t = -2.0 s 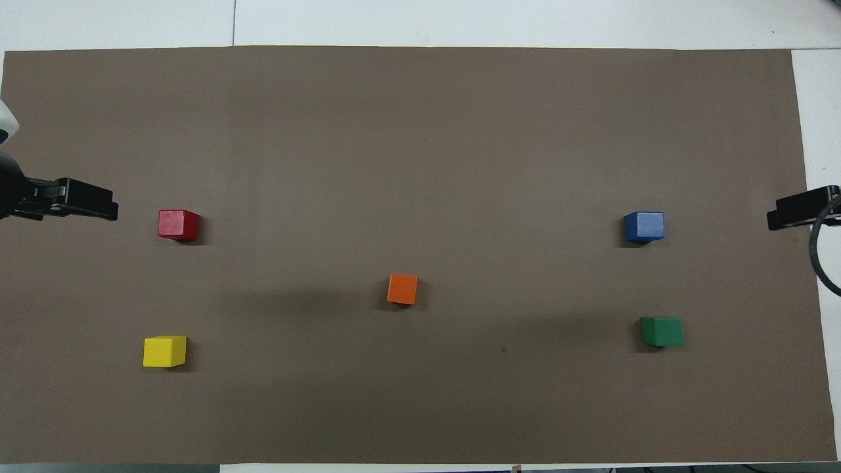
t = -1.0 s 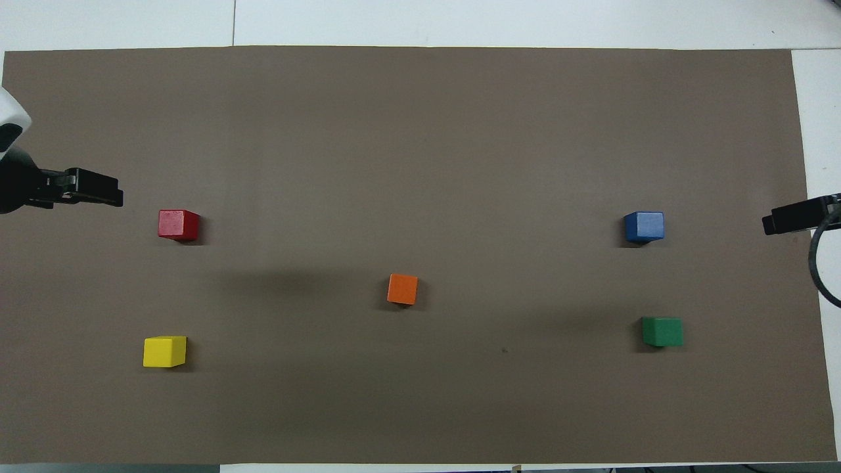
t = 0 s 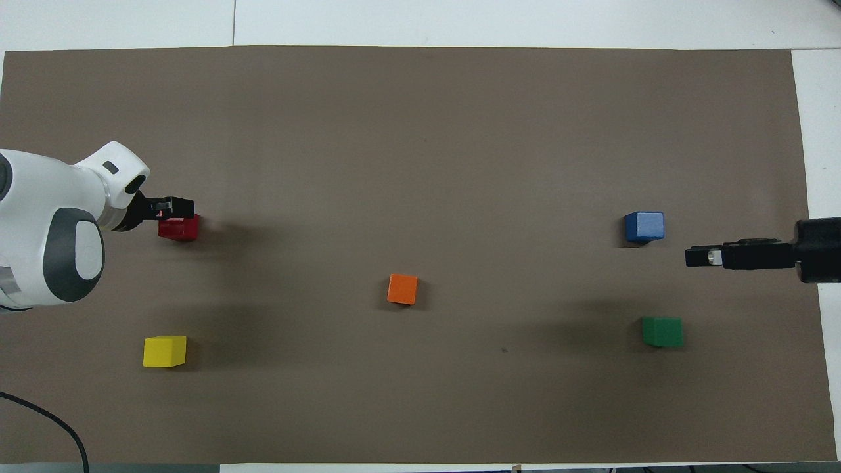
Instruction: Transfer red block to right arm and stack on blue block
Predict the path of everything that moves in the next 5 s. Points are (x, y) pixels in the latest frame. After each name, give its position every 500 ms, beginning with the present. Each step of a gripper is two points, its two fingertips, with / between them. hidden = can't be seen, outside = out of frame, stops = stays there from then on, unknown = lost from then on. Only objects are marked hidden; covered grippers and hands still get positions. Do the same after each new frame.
red block: (179, 225) (179, 226) (185, 227) (221, 228) (292, 260) (353, 299) (405, 295) (418, 312) (414, 318) (419, 313) (427, 306)
robot's left gripper: (185, 209)/(137, 213) (194, 215)/(155, 218) (186, 220)/(159, 223) (252, 212)/(222, 228) (318, 238)/(296, 272) (362, 278)/(351, 320) (413, 276)/(418, 321) (416, 293)/(423, 335) (413, 298)/(420, 340) (403, 291)/(413, 351) (308, 245)/(311, 316)
robot's right gripper: (690, 254)/(684, 257) (635, 267)/(661, 265) (596, 287)/(651, 276) (532, 277)/(591, 258) (493, 285)/(549, 263) (453, 302)/(511, 285) (418, 306)/(470, 299) (398, 317)/(452, 310) (401, 319)/(433, 315) (399, 321)/(431, 316) (412, 307)/(446, 301)

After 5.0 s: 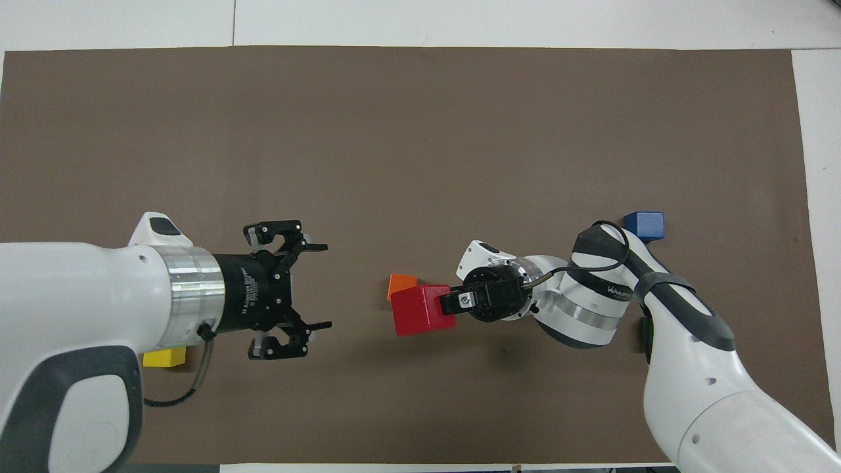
red block: (423, 309) (481, 265) (523, 243) (569, 243) (637, 243) (676, 226) (673, 220) (657, 221) stops
robot's left gripper: (317, 248)/(322, 319) (174, 228)/(141, 284) (126, 243)/(56, 266) (115, 211)/(44, 229) (125, 216)/(56, 227) (128, 220)/(59, 230) (127, 218)/(54, 226) (115, 204)/(42, 213) stops
robot's right gripper: (409, 311)/(443, 305) (465, 272)/(498, 261) (519, 239)/(536, 222) (562, 249)/(554, 241) (656, 241)/(629, 240) (693, 222)/(660, 226) (691, 216)/(660, 218) (674, 216)/(645, 217) (673, 216)/(643, 217) (674, 217)/(644, 218) (689, 215)/(639, 215)

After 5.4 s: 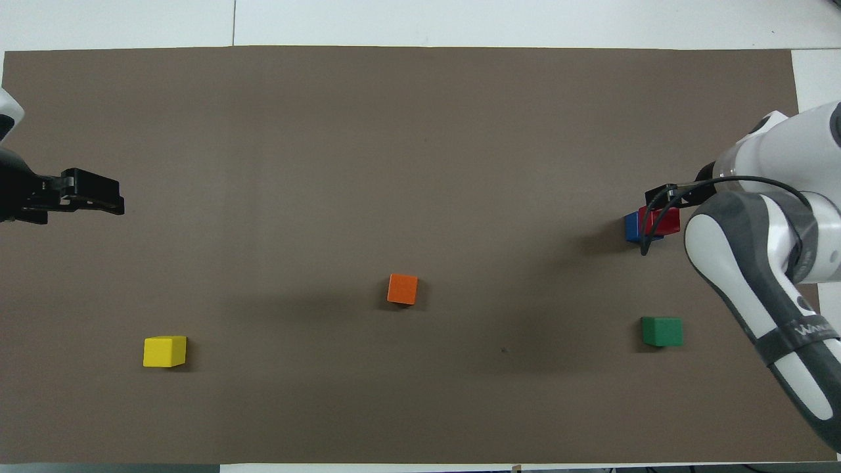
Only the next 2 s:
robot's right gripper: (706, 200)/(654, 204) (774, 179)/(710, 188) (815, 201)/(744, 210) outside/(793, 222) outside/(798, 243)

